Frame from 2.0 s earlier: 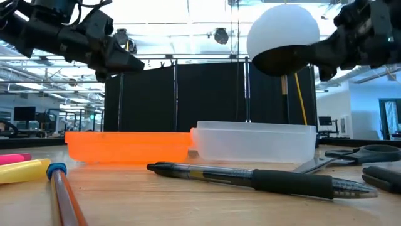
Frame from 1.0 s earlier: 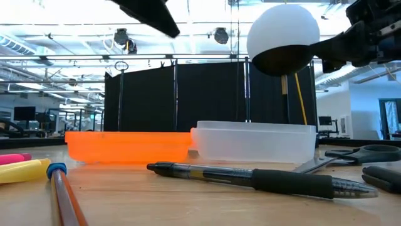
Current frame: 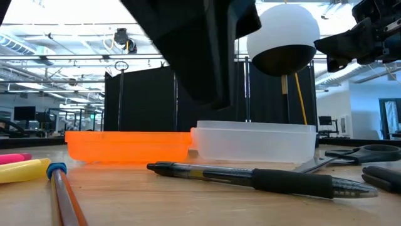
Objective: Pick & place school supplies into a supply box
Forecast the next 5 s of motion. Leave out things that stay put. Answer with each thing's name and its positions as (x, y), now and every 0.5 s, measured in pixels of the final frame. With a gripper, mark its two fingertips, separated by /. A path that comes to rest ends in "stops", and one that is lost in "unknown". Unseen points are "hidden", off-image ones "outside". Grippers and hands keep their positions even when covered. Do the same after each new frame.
black pen: (263, 180) (263, 180) (266, 183) (263, 172) (231, 68) (233, 53) (238, 98) hidden hidden hidden hidden
robot's left gripper: (222, 95)/(208, 90) (263, 105)/(236, 108) (248, 170)/(224, 193) (233, 194)/(229, 197) (196, 58)/(191, 57) (233, 55)/(229, 56) (249, 96)/(245, 97) (230, 127)/(227, 127) (218, 146)/(214, 147) (231, 118)/(213, 123) outside
robot's right gripper: (317, 46)/(317, 46) (317, 46)/(317, 46) (317, 46)/(317, 46) (317, 46)/(317, 46) (317, 47)/(317, 47) (317, 49)/(317, 49) (316, 53)/(316, 53) (316, 52)/(316, 52) (316, 52)/(316, 52) (316, 53)/(316, 53) (317, 56)/(317, 56)

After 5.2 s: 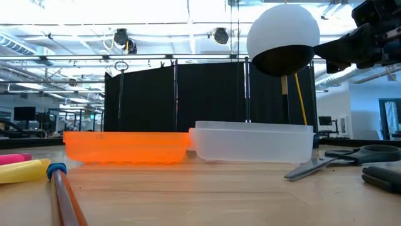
pink highlighter: (13, 159) (13, 159) (13, 159) (13, 159) (13, 159) (11, 159) (21, 150) (107, 105) (193, 60) (226, 97) hidden
robot's left gripper: outside (43, 53)/(54, 43) outside/(8, 85) outside outside outside outside outside (218, 35)/(221, 32) (224, 94)/(227, 93) (238, 127)/(240, 125)
robot's right gripper: (317, 56)/(317, 56) (317, 56)/(317, 56) (317, 54)/(317, 54) (316, 49)/(316, 49) (316, 49)/(316, 49) (316, 48)/(316, 48) (316, 47)/(316, 47) (316, 47)/(316, 47) (316, 46)/(316, 46) (316, 51)/(316, 51) (316, 52)/(316, 52)

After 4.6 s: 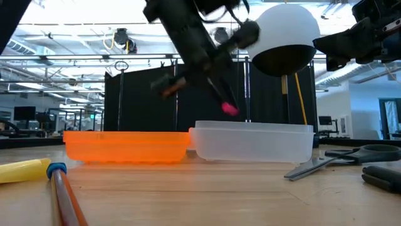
yellow highlighter: (21, 171) (21, 171) (21, 171) (21, 171) (21, 171) (21, 171) hidden hidden hidden hidden (154, 161)
robot's left gripper: (235, 110)/(237, 108) (236, 128)/(242, 125) (245, 116)/(258, 105) outside outside (19, 42)/outside outside outside outside outside (165, 33)/(165, 34)
robot's right gripper: (316, 51)/(316, 51) (317, 52)/(317, 52) (317, 53)/(317, 53) (317, 56)/(317, 56) (318, 68)/(318, 68) (318, 77)/(318, 77) (318, 78)/(318, 78) (315, 79)/(315, 79) (315, 82)/(315, 82) (316, 89)/(316, 89) (316, 90)/(316, 90)

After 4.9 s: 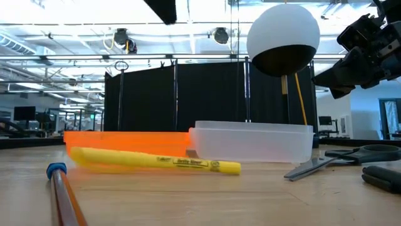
yellow highlighter: (154, 161) (155, 163) (155, 163) (155, 163) (155, 163) (155, 163) (155, 163) (153, 164) (140, 165) (133, 166) hidden
pencil with blue eraser cap: (66, 198) (66, 198) (66, 198) (66, 198) (66, 198) (66, 198) (66, 198) (65, 198) (58, 198) (55, 199) (55, 199)
robot's left gripper: (166, 22)/(166, 23) (165, 51)/(164, 51) outside (125, 19)/(124, 19) (129, 30)/(129, 29) (125, 48)/(125, 48) (125, 54)/(125, 54) (124, 59)/(123, 59) (122, 65)/(121, 65) stops
robot's right gripper: (316, 89)/(316, 89) (319, 95)/(319, 95) (320, 91)/(320, 91) (312, 54)/(312, 54) (203, 59)/(203, 59) (158, 110)/(165, 114) (140, 134)/(156, 137) (156, 176)/(166, 169) (149, 196)/(157, 189) (126, 161)/(129, 161) outside

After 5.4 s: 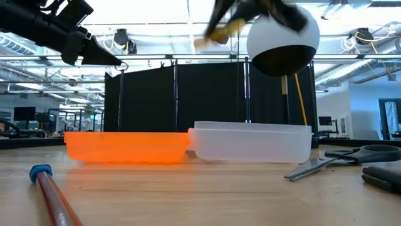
robot's left gripper: (123, 62)/(123, 62) (122, 62)/(122, 63) (121, 66)/(121, 67) (120, 68)/(120, 68) (120, 71)/(119, 71) (122, 64)/(121, 65) (122, 65)/(121, 65) (128, 49)/(127, 48) (82, 66)/(77, 65) (63, 108)/outside (78, 165)/outside
robot's right gripper: (208, 46)/(211, 48) (207, 134)/(210, 136) (214, 144)/(222, 148) (221, 100)/(231, 107) (292, 61)/(292, 61) (302, 31)/(302, 31) (306, 44)/(306, 44) (306, 44)/(306, 44) (306, 43)/(306, 43) (306, 37)/(306, 37) (306, 38)/(306, 38)

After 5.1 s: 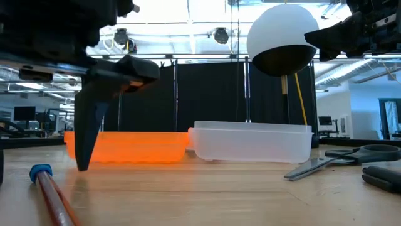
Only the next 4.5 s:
pencil with blue eraser cap: (55, 199) (80, 194) (104, 190) (162, 133) (220, 76) (231, 94) hidden hidden hidden hidden
robot's left gripper: (78, 170)/outside (62, 178)/(25, 184) (53, 151)/(48, 152) (164, 23)/(161, 24) (223, 61)/(222, 62) (228, 96)/(227, 97) (229, 114)/(227, 115) (225, 125)/(223, 125) (222, 140)/(221, 141) (226, 144)/(219, 148)
robot's right gripper: (306, 39)/(306, 39) (306, 39)/(306, 39) (306, 39)/(306, 39) (306, 41)/(306, 41) (308, 56)/(308, 56) (309, 58)/(309, 58) (309, 54)/(309, 54) stops

